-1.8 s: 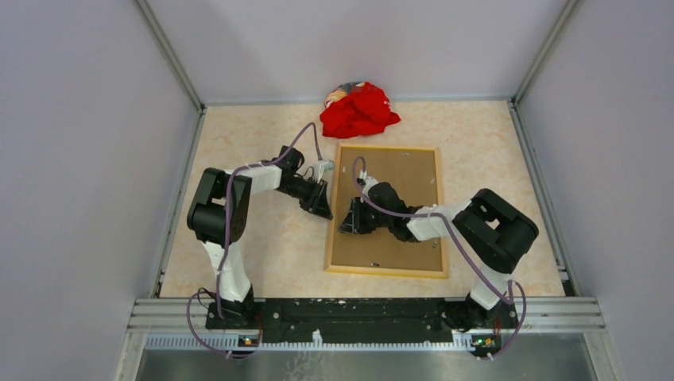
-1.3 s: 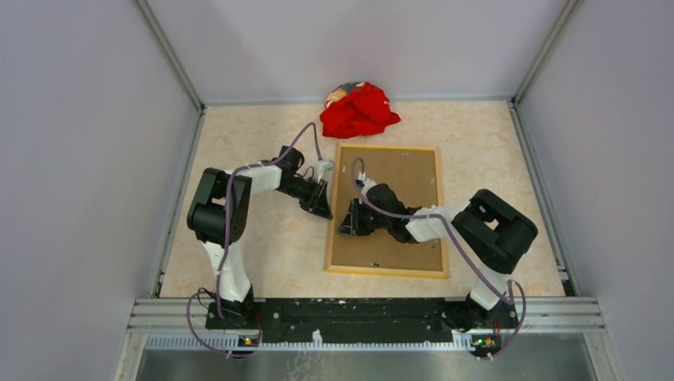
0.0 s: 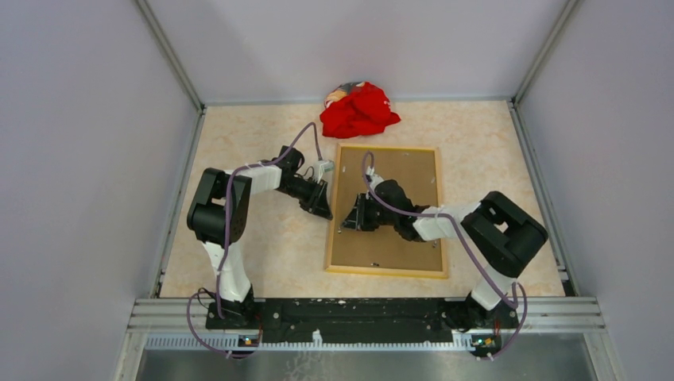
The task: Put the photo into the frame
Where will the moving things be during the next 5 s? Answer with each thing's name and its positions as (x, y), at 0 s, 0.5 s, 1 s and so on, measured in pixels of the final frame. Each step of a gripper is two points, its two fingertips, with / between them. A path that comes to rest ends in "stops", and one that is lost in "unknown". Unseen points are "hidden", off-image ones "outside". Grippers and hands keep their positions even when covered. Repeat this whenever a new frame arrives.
robot's left gripper: (331, 216)/(333, 218) (330, 216)/(332, 218) (330, 216)/(332, 218) (330, 216)/(332, 218) (330, 216)/(332, 218) (328, 217)/(332, 220) (330, 182)/(336, 184) (334, 178)/(336, 179) stops
robot's right gripper: (341, 224)/(343, 224) (341, 227)/(343, 227) (339, 228)/(340, 228) (337, 228)/(338, 228) (336, 226)/(337, 227) (337, 224)/(342, 225) (359, 179)/(366, 181) (351, 170)/(358, 172) (344, 164)/(349, 166) (342, 166)/(346, 167) (338, 168)/(342, 169)

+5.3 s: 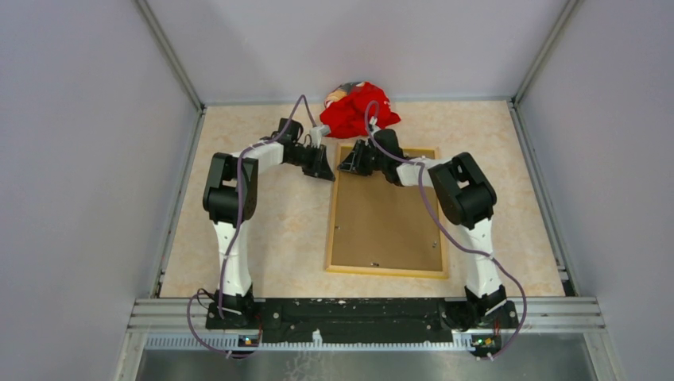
wooden picture frame: (388, 208) (388, 208) (388, 208) (388, 208) (388, 208) (390, 216) (369, 220) (363, 211) (364, 198) stops
robot's left gripper: (334, 179)/(335, 179) (334, 179)/(335, 179) (333, 179)/(335, 179) (314, 189)/(320, 193) (320, 214)/(324, 222) (336, 236)/(338, 245) (326, 260)/(328, 269) (323, 265)/(326, 275) (319, 206)/(325, 227) (277, 154)/(289, 161) (288, 169)/(294, 173)
robot's right gripper: (338, 168)/(342, 170) (338, 168)/(341, 169) (335, 166)/(341, 169) (397, 135)/(417, 147) (436, 159)/(455, 177) (397, 146)/(417, 159) (345, 150)/(367, 156) (320, 153)/(343, 154) (391, 159)/(417, 168) (423, 203)/(447, 217) (420, 201)/(440, 218)

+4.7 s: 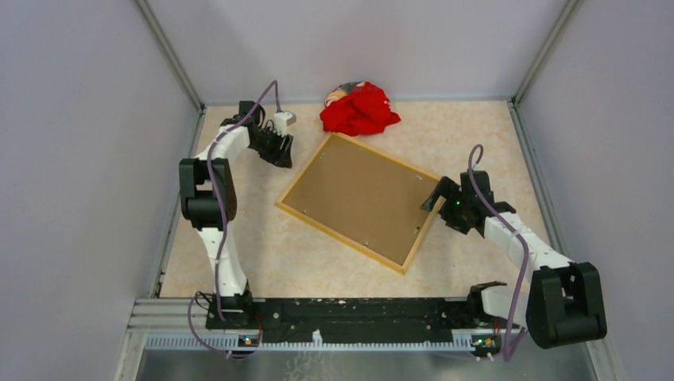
wooden picture frame: (364, 198) (367, 200) (371, 207) (377, 220) stops
robot's left gripper: (282, 161)/(291, 166) (294, 178)/(297, 179) (296, 214)/(297, 214) (298, 232)/(299, 235) (293, 195)/(300, 199) (299, 198)/(300, 199) stops
robot's right gripper: (423, 206)/(447, 222) (420, 193)/(439, 211) (423, 175)/(441, 193) (425, 173)/(445, 191) (382, 171)/(404, 178) (325, 191)/(343, 192) (309, 205)/(325, 205) (300, 208)/(316, 208) (298, 209)/(313, 209) stops

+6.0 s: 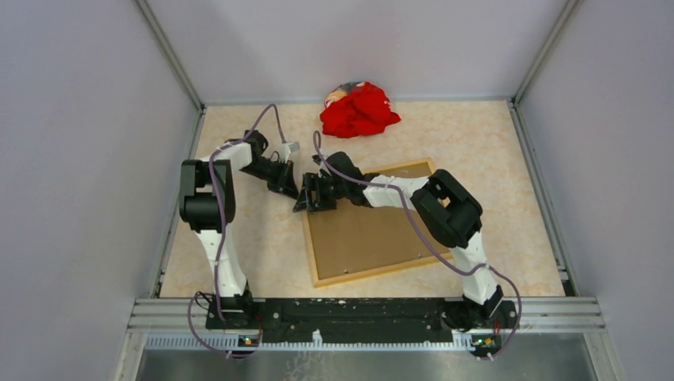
wooden picture frame: (377, 220) (377, 220) (376, 221) (372, 219) (362, 223) (357, 225) (361, 222) stops
robot's left gripper: (300, 198)/(300, 198) (292, 163)/(298, 166) (309, 173)/(313, 175) (305, 187)/(308, 189) (298, 214)/(300, 215) (298, 221)/(300, 223) (300, 224)/(303, 227) (305, 224)/(307, 224) stops
robot's right gripper: (295, 210)/(309, 209) (337, 197)/(360, 199) (393, 269)/(417, 276) (391, 255)/(416, 265) (392, 232)/(414, 242) (389, 203)/(411, 212) (388, 190)/(410, 198) (330, 239)/(350, 238) (307, 255)/(324, 252) (301, 255)/(317, 253) (299, 252)/(315, 250)

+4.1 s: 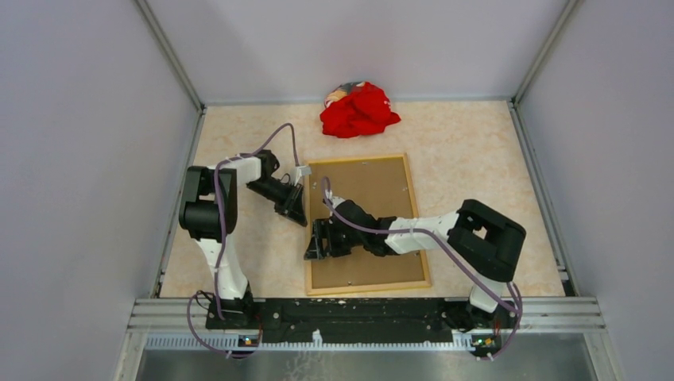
robot's left gripper: (306, 224)/(307, 224) (306, 224)/(307, 224) (306, 224)/(307, 224) (306, 224)/(307, 224) (306, 224)/(307, 224) (306, 224)/(307, 224) (306, 224)/(307, 224) (306, 224)/(307, 224) (306, 224)/(307, 224) (305, 223)/(306, 223) (303, 198)/(305, 199)
robot's right gripper: (305, 256)/(322, 253) (301, 254)/(317, 252) (299, 251)/(315, 250) (299, 251)/(315, 250) (298, 251)/(313, 251) (296, 251)/(312, 251) (308, 258)/(323, 258) (299, 251)/(314, 251) (299, 248)/(315, 248) (298, 248)/(313, 247) (325, 190)/(339, 192)

